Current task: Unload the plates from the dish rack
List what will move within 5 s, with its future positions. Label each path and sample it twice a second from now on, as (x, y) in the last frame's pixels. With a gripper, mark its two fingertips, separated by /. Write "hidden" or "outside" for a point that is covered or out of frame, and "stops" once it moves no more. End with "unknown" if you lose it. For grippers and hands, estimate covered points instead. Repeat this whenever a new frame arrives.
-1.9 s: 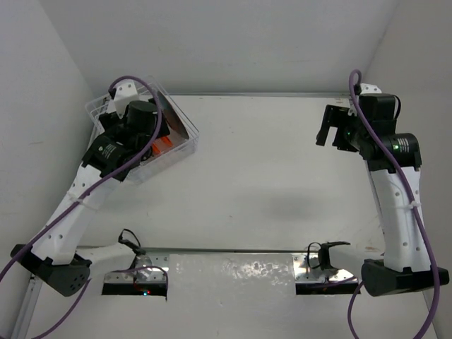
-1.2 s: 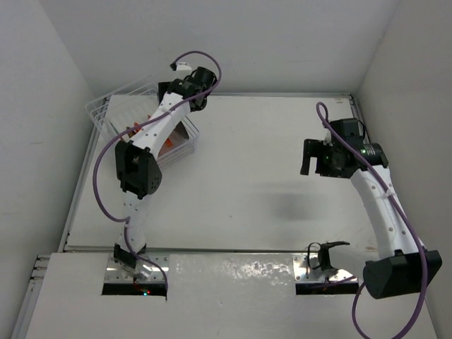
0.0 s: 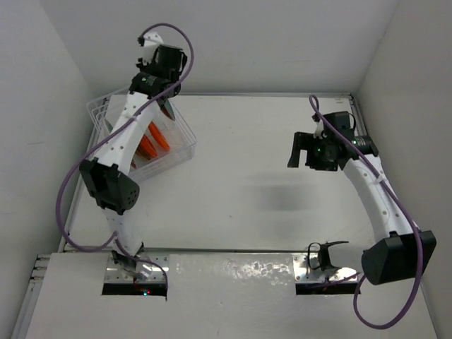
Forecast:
dark teal plate: (160, 95) (207, 97) (245, 119) (267, 123) (307, 127) stops
yellow patterned plate: (137, 145) (137, 145) (137, 145) (137, 145) (137, 145) (137, 145) (137, 145) (137, 145) (130, 144) (128, 147) (137, 149)
robot's left gripper: (146, 84)/(148, 83) (196, 92)/(198, 91) (221, 108)/(222, 107) (180, 83)/(203, 68) (109, 132)/(135, 117) (112, 141)/(128, 132) (107, 141)/(119, 135) (105, 142)/(107, 142) (97, 131)/(99, 130) (101, 143)/(103, 142) (103, 138)/(105, 137)
robot's right gripper: (289, 165)/(315, 168) (261, 105)/(276, 114) (262, 111)/(271, 116) (302, 137)/(302, 138) (319, 131)/(325, 147) (316, 137)/(330, 157) (298, 145)/(316, 161) (297, 140)/(316, 155) (291, 130)/(308, 146) (273, 117)/(290, 133) (273, 123)/(290, 139)

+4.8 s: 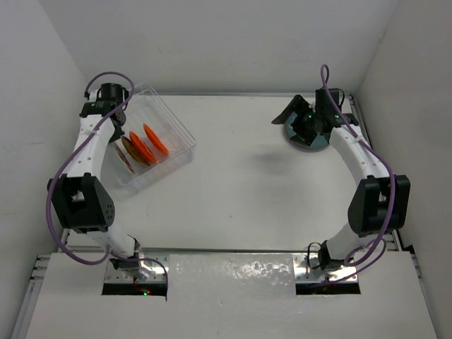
red plate with teal flower: (119, 150) (118, 132) (146, 105) (182, 108) (201, 112) (287, 125) (303, 121) (312, 130) (310, 127) stops
robot's left gripper: (104, 142)/(107, 142) (96, 120)/(99, 119) (125, 106)/(127, 105) (168, 122)/(169, 121) (174, 117)/(175, 116) (156, 111)/(175, 98) (145, 127)/(168, 116) (142, 132)/(166, 120) (138, 134)/(163, 123) (129, 140)/(155, 129) (131, 139)/(148, 131)
robot's right gripper: (274, 122)/(291, 138) (270, 120)/(285, 136) (228, 98)/(241, 110) (216, 109)/(227, 120) (221, 117)/(221, 118) (294, 134)/(295, 135) (315, 132)/(315, 133) (320, 139)/(322, 149) (316, 129)/(322, 148) (308, 147)/(318, 168) (276, 138)/(295, 151)

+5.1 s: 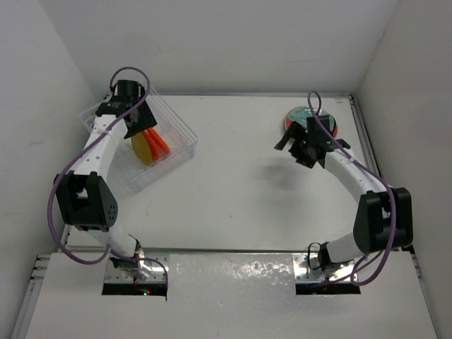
yellow patterned plate: (142, 146) (142, 146) (142, 146) (142, 146) (142, 146) (141, 146) (140, 147) (134, 141) (143, 109) (188, 103) (215, 122)
robot's left gripper: (135, 133)/(151, 126) (151, 125)/(158, 121) (143, 124)/(149, 120) (138, 133)/(144, 130) (140, 138)/(146, 136) (138, 146)/(148, 142) (137, 143)/(140, 142) (126, 135)/(128, 135) (121, 104)/(123, 103) (182, 115)/(183, 114) (189, 122)/(196, 116)
robot's right gripper: (276, 147)/(296, 160) (278, 158)/(298, 169) (277, 163)/(298, 174) (275, 165)/(296, 175) (275, 166)/(296, 176) (274, 167)/(295, 176) (272, 166)/(293, 175) (268, 159)/(289, 169) (238, 132)/(254, 140) (226, 113)/(240, 119) (233, 119)/(234, 119)

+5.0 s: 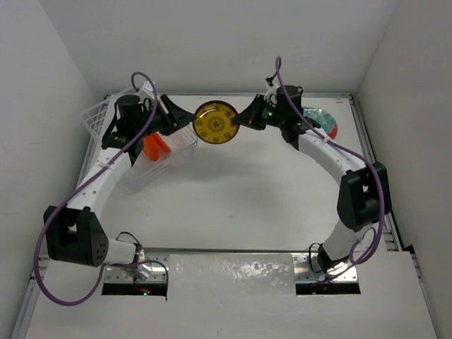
yellow patterned plate: (215, 122) (249, 143) (251, 152) stops
orange plate: (148, 143) (148, 143) (148, 143) (148, 143) (148, 143) (148, 143) (145, 142) (139, 140) (153, 109) (187, 91) (214, 113)
robot's left gripper: (189, 122)/(196, 116) (133, 123)/(157, 111) (133, 137)/(147, 134) (142, 146)/(155, 144) (145, 146)/(157, 143) (143, 147)/(152, 145) (142, 143)/(146, 142) (134, 139)/(136, 139) (119, 107)/(120, 106) (181, 104)/(182, 103) (181, 122)/(198, 109)
robot's right gripper: (233, 119)/(234, 119) (265, 143)/(265, 144) (266, 153)/(288, 162) (272, 171)/(294, 178) (272, 172)/(295, 178) (270, 172)/(293, 178) (268, 166)/(291, 172) (266, 163)/(289, 169) (243, 141)/(261, 148) (213, 98)/(227, 105) (228, 113)/(229, 113)

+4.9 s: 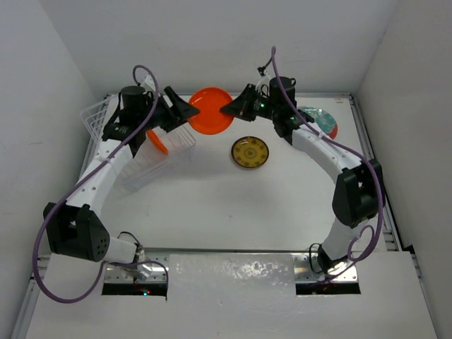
orange plate: (210, 111) (247, 131) (250, 151) (250, 152) (250, 152) (250, 152) (250, 152) (250, 152) (250, 152) (250, 152) hidden
orange plate: (155, 139) (155, 139) (155, 139) (155, 139) (152, 139) (151, 124) (199, 100) (224, 113) (257, 134) (257, 152) (251, 151)
robot's left gripper: (187, 119)/(198, 111) (135, 122)/(162, 111) (129, 132)/(156, 126) (138, 141)/(153, 138) (145, 136)/(147, 136) (138, 119)/(140, 119) (183, 102)/(185, 101) (203, 114)/(207, 111) (160, 116)/(185, 105) (137, 122)/(165, 113) (110, 144)/(139, 133)
robot's right gripper: (223, 109)/(224, 109) (269, 133)/(270, 134) (255, 148)/(276, 153) (271, 148)/(295, 150) (273, 153)/(298, 154) (260, 149)/(283, 150) (232, 108)/(244, 117) (236, 110)/(236, 110) (282, 133)/(282, 134) (263, 148)/(282, 156) (298, 137)/(326, 139)

